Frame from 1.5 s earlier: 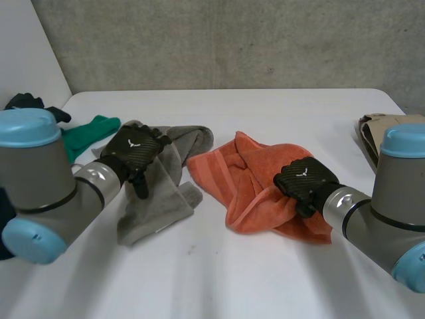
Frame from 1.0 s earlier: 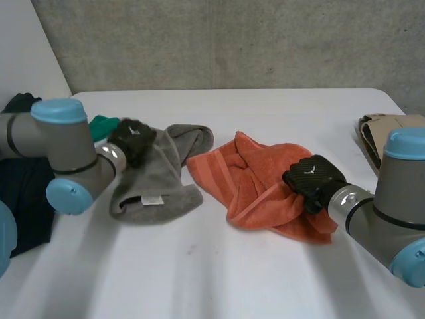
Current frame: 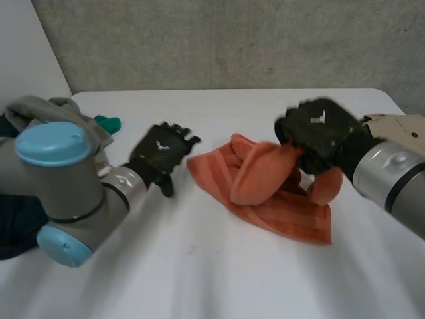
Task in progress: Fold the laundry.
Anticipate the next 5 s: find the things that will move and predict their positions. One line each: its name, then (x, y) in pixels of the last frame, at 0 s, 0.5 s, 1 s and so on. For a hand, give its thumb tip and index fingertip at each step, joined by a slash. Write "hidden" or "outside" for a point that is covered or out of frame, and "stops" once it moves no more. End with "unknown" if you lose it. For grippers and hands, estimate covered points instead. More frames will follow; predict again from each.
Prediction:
orange towel: (269, 184) (255, 195) (240, 207) (228, 216) (223, 215) (220, 191) (208, 94) (217, 170) (221, 185) (224, 186) (228, 187)
left robot hand: (169, 193)/(198, 140) (169, 200)/(192, 154) (170, 208)/(186, 168) (157, 213)/(168, 173) (103, 214)/(112, 156) (101, 180)/(106, 156) (78, 48)/(78, 33) (112, 181)/(111, 151) (121, 210)/(123, 176) (118, 188)/(119, 160) (109, 148)/(107, 132)
right robot hand: (303, 164)/(282, 140) (312, 177)/(292, 154) (321, 190)/(301, 169) (331, 200)/(308, 174) (343, 204)/(300, 155) (347, 195)/(305, 153) (347, 78)/(334, 51) (336, 187)/(315, 165) (333, 210)/(309, 185) (339, 206)/(307, 173) (350, 200)/(306, 153)

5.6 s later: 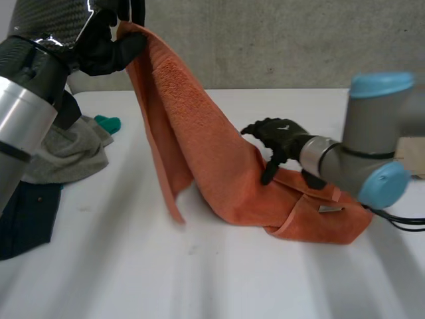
orange towel: (229, 156) (220, 160) (211, 163) (207, 166) (206, 166) (208, 166) (226, 153) (211, 100) (211, 118) (217, 157) (156, 138)
left robot hand: (141, 40)/(138, 21) (129, 113)/(128, 97) (117, 185)/(119, 173) (126, 223)/(134, 190) (136, 229)/(146, 196) (153, 229)/(159, 181) (137, 170)/(135, 153) (103, 75)/(104, 52) (101, 131)/(104, 111) (109, 151)/(116, 128) (108, 91)/(117, 64)
right robot hand: (265, 181)/(242, 132) (269, 186)/(248, 149) (273, 190)/(254, 166) (273, 184)/(260, 159) (270, 173)/(262, 151) (260, 163)/(251, 140) (270, 123)/(261, 98) (301, 62)/(288, 34) (301, 135)/(287, 107) (321, 186)/(305, 138) (273, 204)/(273, 151)

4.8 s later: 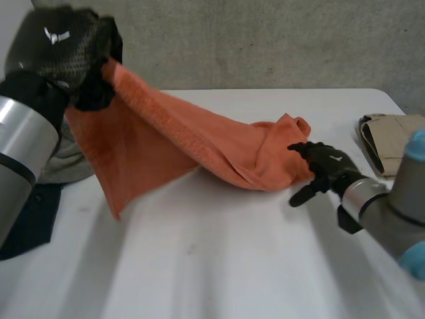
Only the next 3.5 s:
orange towel: (183, 140) (116, 136) (138, 117) (151, 108) (203, 154) (208, 61) (213, 83) (222, 144)
left robot hand: (108, 91)/(117, 64) outside outside outside (76, 122)/(78, 103) (59, 45)/(51, 27) (69, 86)/(63, 68) (86, 161)/(86, 144)
right robot hand: (293, 203)/(290, 148) (242, 207)/(248, 156) (239, 255)/(233, 192) (315, 147)/(311, 117) (351, 103)/(342, 90) (372, 35)/(368, 20) (362, 87)/(360, 74) (345, 173)/(344, 162)

